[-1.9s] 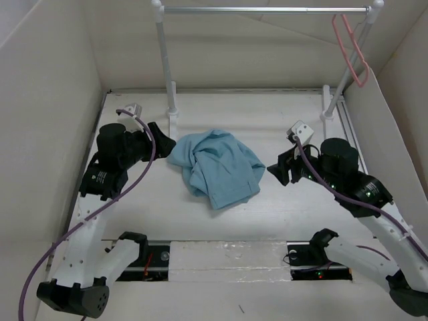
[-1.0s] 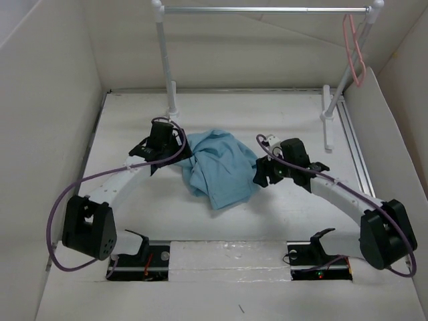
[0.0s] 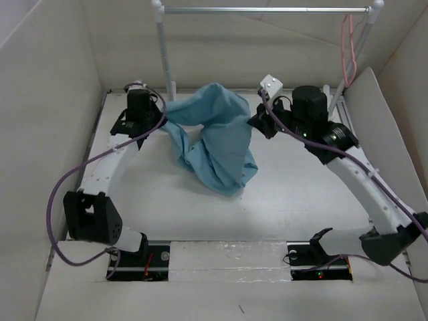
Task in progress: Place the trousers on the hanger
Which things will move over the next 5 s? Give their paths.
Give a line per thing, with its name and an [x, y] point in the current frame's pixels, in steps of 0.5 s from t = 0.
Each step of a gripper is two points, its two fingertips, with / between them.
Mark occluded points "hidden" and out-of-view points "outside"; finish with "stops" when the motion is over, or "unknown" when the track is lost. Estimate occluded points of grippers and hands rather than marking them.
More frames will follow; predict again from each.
blue trousers: [215, 138] [197, 167] [189, 179] [204, 170] [250, 164] [248, 164] [249, 164] [237, 157] [232, 152] stops
robot's left gripper: [162, 118]/[164, 117] [121, 157]/[133, 143] [147, 159]/[159, 150] [188, 199]/[203, 195] [214, 184]/[233, 181] [172, 199]/[184, 184] [196, 191]/[199, 186] [177, 96]/[192, 90] [144, 171]/[167, 157] [137, 172]/[148, 152] [140, 164]/[143, 157]
robot's right gripper: [248, 123]/[248, 123] [244, 232]/[244, 214] [250, 182]/[263, 174] [252, 181]/[252, 181] [302, 124]/[320, 123] [288, 194]/[306, 194] [309, 185]/[309, 185] [316, 155]/[316, 155] [325, 165]/[325, 165] [321, 161]/[321, 161] [319, 163]/[319, 163]

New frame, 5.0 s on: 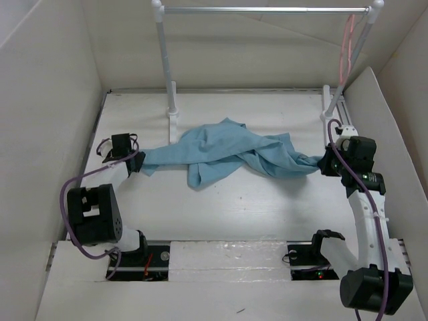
blue trousers: [233, 152] [225, 137] [221, 169] [217, 183] [217, 183] [217, 183] [220, 180] [226, 166] [223, 167] [226, 166] [227, 167]
robot's left gripper: [140, 163]/[142, 158] [121, 93]/[122, 91] [113, 167]/[114, 163] [134, 142]/[146, 128] [178, 142]/[195, 136] [184, 141]/[200, 137] [192, 144]/[195, 144] [147, 103]/[148, 102] [110, 102]/[112, 100] [107, 100]/[109, 99] [98, 131]/[112, 118]
robot's right gripper: [319, 163]/[319, 163] [322, 115]/[322, 115] [308, 208]/[308, 208] [299, 213]/[311, 208] [300, 174]/[314, 175] [302, 163]/[312, 166] [314, 155]/[314, 155] [341, 136]/[341, 136] [349, 138]/[349, 138] [351, 130]/[351, 130] [332, 120]/[338, 122]

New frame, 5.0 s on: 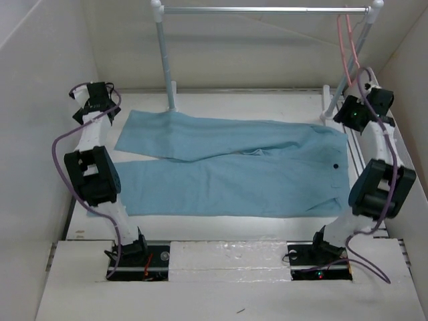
blue trousers: [227, 167] [227, 167] [227, 167] [227, 167] [227, 167] [233, 167] [236, 167] [237, 166] [236, 166] [236, 156] [238, 145]
robot's left gripper: [96, 129]/[111, 114] [118, 176]/[124, 165] [118, 212]/[119, 195] [125, 214]/[130, 190] [124, 202]/[124, 200] [131, 177]/[132, 175] [156, 171]/[157, 170] [148, 169]/[150, 167] [141, 167]/[143, 166] [134, 160]/[136, 159] [128, 128]/[130, 127]
robot's right gripper: [334, 118]/[344, 122] [256, 174]/[259, 173] [262, 190]/[265, 185] [265, 181]/[269, 176] [270, 180]/[276, 176] [300, 192]/[309, 193] [341, 202]/[350, 209] [330, 206]/[338, 214] [322, 211]/[322, 211] [339, 177]/[339, 177] [340, 144]/[340, 144]

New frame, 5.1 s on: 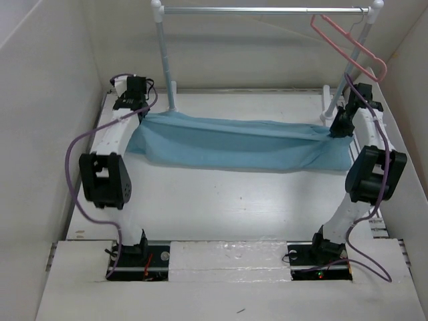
blue trousers: [239, 142] [235, 138] [235, 138] [235, 139] [231, 139] [231, 139] [229, 140] [226, 144] [226, 145] [228, 157] [225, 162]
robot's left gripper: [134, 114]/[135, 113] [124, 115]/[144, 106] [106, 161]/[118, 143] [124, 152]/[125, 150] [113, 154]/[117, 144] [114, 146]/[121, 131] [115, 143]/[116, 141] [111, 153]/[112, 151] [108, 150]/[109, 148] [103, 160]/[105, 158] [96, 170]/[102, 161]
robot's right gripper: [335, 137]/[335, 137] [326, 119]/[337, 124] [321, 148]/[321, 148] [314, 159]/[316, 159] [313, 161]/[319, 163] [310, 162]/[316, 164] [312, 165]/[320, 168] [325, 158]/[335, 168] [333, 152]/[334, 153] [341, 177]/[347, 183] [343, 179]/[354, 191]

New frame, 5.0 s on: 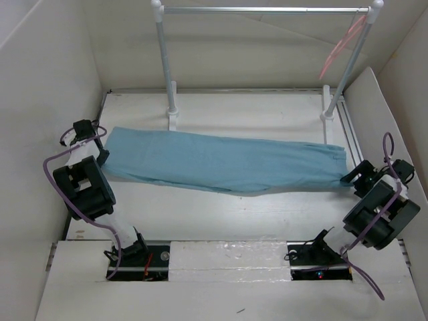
blue trousers: [225, 162] [225, 162] [225, 162] [216, 161] [230, 161] [227, 164] [189, 161] [188, 164] stops
robot's left gripper: [98, 168]/[102, 162] [119, 140]/[132, 126] [182, 168]/[194, 163] [196, 174]/[198, 173] [233, 197]/[235, 197] [229, 186]/[231, 187] [125, 115]/[128, 113] [145, 140]/[158, 133] [138, 170]/[144, 162] [145, 143]/[146, 142] [222, 127]/[224, 127]
robot's right gripper: [343, 179]/[355, 191] [348, 172]/[361, 184] [340, 175]/[343, 179] [325, 141]/[325, 141] [338, 121]/[338, 121] [282, 110]/[282, 110] [150, 119]/[155, 116] [199, 150]/[199, 150] [233, 194]/[233, 194] [241, 132]/[241, 132] [353, 39]/[378, 29]

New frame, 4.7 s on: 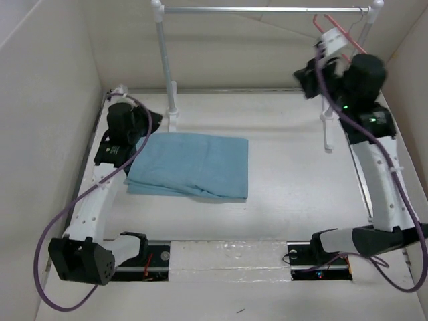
pink hanger: [348, 47] [348, 46] [347, 45] [345, 46] [334, 40] [326, 41] [314, 67] [281, 103] [273, 118] [266, 140] [258, 164]
robot's left gripper: [161, 116]/[163, 115] [220, 141]/[222, 141] [216, 149]/[219, 149] [216, 149]/[218, 149] [215, 148]/[220, 149] [220, 120]/[231, 121] [239, 109]/[251, 108] [270, 118]/[281, 116] [268, 129]/[276, 127] [270, 136]/[273, 134] [252, 175]/[254, 174]
robot's right gripper: [292, 72]/[292, 72] [362, 47]/[386, 39] [366, 54]/[387, 46] [360, 60]/[368, 57] [344, 64]/[344, 64] [347, 56]/[347, 56] [333, 75]/[333, 75] [292, 125]/[292, 125] [280, 140]/[280, 140] [270, 155]/[277, 151] [271, 171]/[273, 169]

